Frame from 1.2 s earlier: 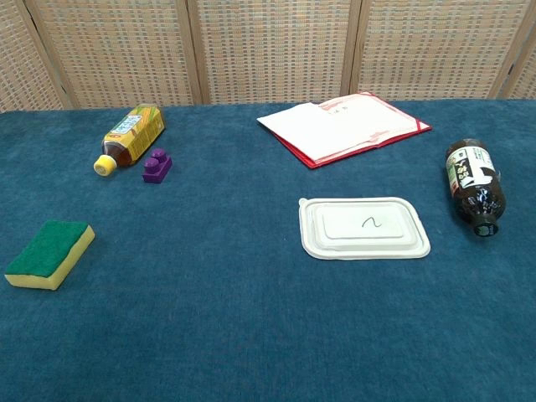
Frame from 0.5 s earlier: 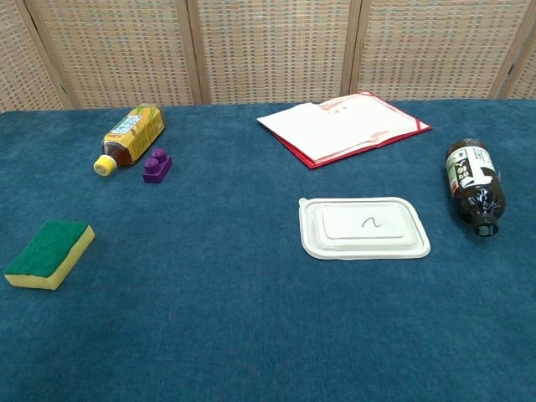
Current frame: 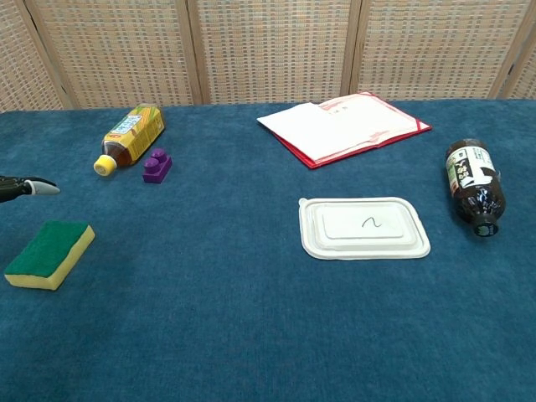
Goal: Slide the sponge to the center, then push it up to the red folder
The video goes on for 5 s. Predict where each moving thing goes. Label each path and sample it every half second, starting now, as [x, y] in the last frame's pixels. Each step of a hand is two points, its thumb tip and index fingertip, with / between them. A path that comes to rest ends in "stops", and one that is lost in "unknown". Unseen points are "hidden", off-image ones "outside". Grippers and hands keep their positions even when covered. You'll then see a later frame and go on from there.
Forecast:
green and yellow sponge: [50, 255] [50, 256] [52, 248] [76, 213] [149, 187] [201, 203] [222, 220] stops
left robot hand: [0, 273]/[60, 191] [13, 283]/[73, 209] [21, 271]/[70, 213] [46, 236]/[90, 180] [125, 205]/[163, 156] [181, 219]/[214, 173] [196, 214]/[234, 146] [80, 156]/[102, 59] outside outside outside
right robot hand: outside outside outside outside outside outside outside outside outside [510, 156]/[461, 72] [346, 196]/[312, 123]

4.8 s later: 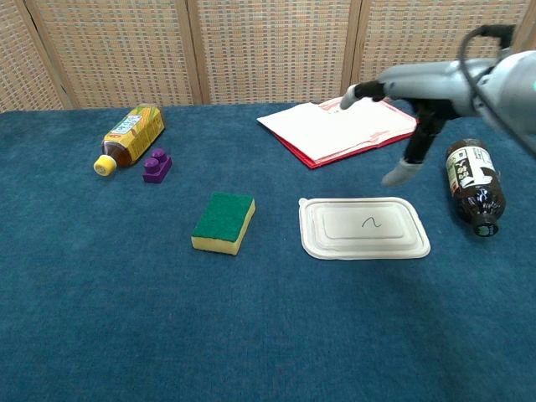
green and yellow sponge: [224, 223] [224, 223] [224, 223] [224, 223] [224, 224] [223, 223] [234, 205] [293, 167] [345, 154] [343, 157] [343, 163]
right robot hand: [383, 183]/[343, 107] [274, 223]/[252, 154] [239, 234]/[228, 166] [218, 246]/[210, 183] [215, 249]/[209, 192] [214, 249]/[209, 193] [230, 228]/[217, 177] [293, 189]/[268, 144] [345, 174]/[321, 135] [345, 176]/[317, 134] [352, 173]/[313, 118]

